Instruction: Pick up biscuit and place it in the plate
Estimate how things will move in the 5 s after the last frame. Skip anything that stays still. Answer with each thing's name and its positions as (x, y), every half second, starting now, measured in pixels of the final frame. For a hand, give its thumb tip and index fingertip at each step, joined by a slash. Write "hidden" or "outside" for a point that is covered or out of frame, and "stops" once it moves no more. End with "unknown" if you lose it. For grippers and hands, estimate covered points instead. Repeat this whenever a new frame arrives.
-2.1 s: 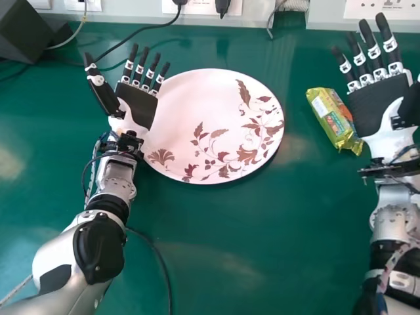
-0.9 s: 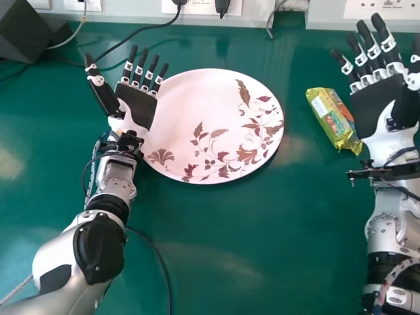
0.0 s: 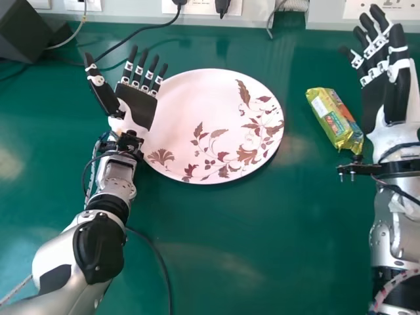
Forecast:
right robot hand: (397, 25)/(373, 5) (387, 20)/(375, 3) (372, 25)/(373, 2) (357, 31)/(372, 2) (343, 36)/(371, 2) (332, 45)/(367, 8) (324, 53)/(368, 15) (313, 66)/(363, 30) (310, 74)/(359, 42) (307, 81)/(353, 53) (305, 88)/(344, 60)

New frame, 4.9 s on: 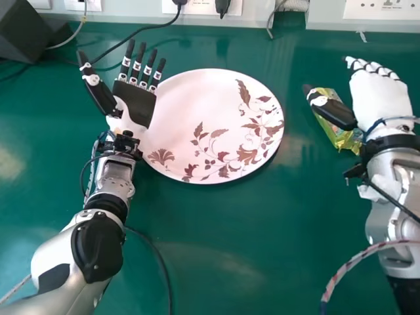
right robot hand: (305, 86)/(344, 58) (306, 94)/(344, 67) (310, 97)/(347, 71) (312, 102)/(345, 77) (310, 109)/(339, 85) (304, 114)/(333, 90) (306, 113)/(335, 90) (307, 110)/(337, 89) (310, 113)/(338, 91) (315, 118)/(339, 96) (317, 118)/(341, 96)

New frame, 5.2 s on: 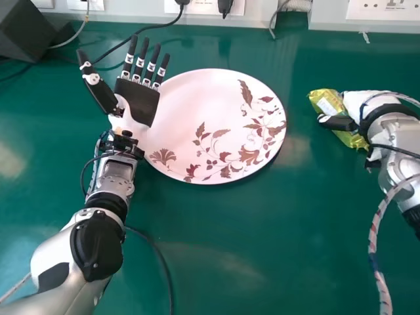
yellow biscuit packet: (339, 119) (338, 119) (337, 118) (337, 115) (337, 110) (338, 105) (335, 94) (322, 81) (305, 73) (292, 70) (282, 69)
right robot hand: (318, 118)/(341, 96) (317, 117)/(340, 95) (315, 116)/(339, 94) (314, 112)/(339, 90) (313, 106)/(339, 84) (313, 100)/(340, 77) (309, 89)/(337, 63) (297, 77)/(323, 48) (281, 70)/(306, 38) (268, 67)/(292, 35) (258, 67)/(280, 34)

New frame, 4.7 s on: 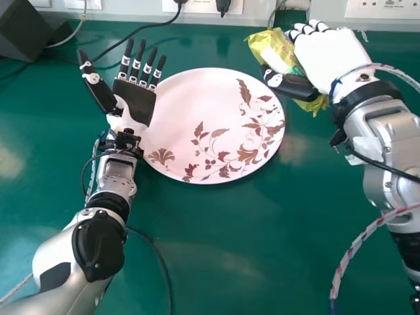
yellow biscuit packet: (287, 70) (278, 70) (266, 76) (256, 79) (250, 82) (244, 89) (240, 100) (238, 104) (239, 105) (239, 109) (239, 110)
right robot hand: (263, 68)/(286, 35) (254, 68)/(275, 35) (243, 74)/(264, 42) (234, 77)/(254, 47) (227, 81)/(247, 51) (222, 89)/(240, 60) (219, 99)/(236, 72) (219, 103)/(235, 77) (220, 104)/(236, 79) (219, 114)/(232, 86) (219, 114)/(232, 87)

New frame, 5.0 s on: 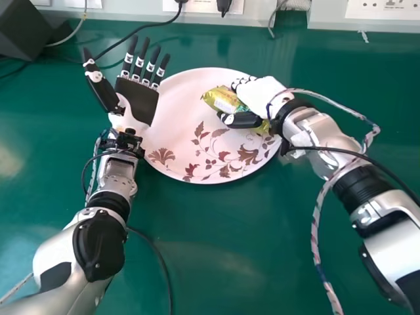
left robot hand: (86, 48)/(136, 35) (88, 47)/(138, 34) (90, 48)/(140, 35) stops
right robot hand: (219, 114)/(232, 87) (218, 112)/(231, 86) (217, 112)/(230, 86) (217, 112)/(230, 85) (217, 115)/(232, 86) (219, 115)/(234, 84) (220, 112)/(236, 80) (218, 102)/(236, 68) (221, 93)/(242, 55) (229, 82)/(252, 43) (241, 72)/(268, 30)

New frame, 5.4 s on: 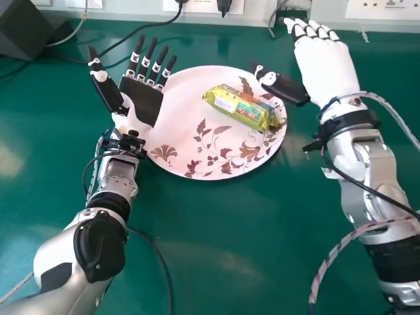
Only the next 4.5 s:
right robot hand: (251, 63)/(280, 20) (269, 52)/(299, 11) (286, 42)/(317, 1) (316, 32)/(341, 0) (345, 25)/(363, 0) (398, 10)/(386, 0) (418, 12)/(398, 0) (419, 24)/(403, 0) (419, 39)/(403, 0) (419, 43)/(395, 0)

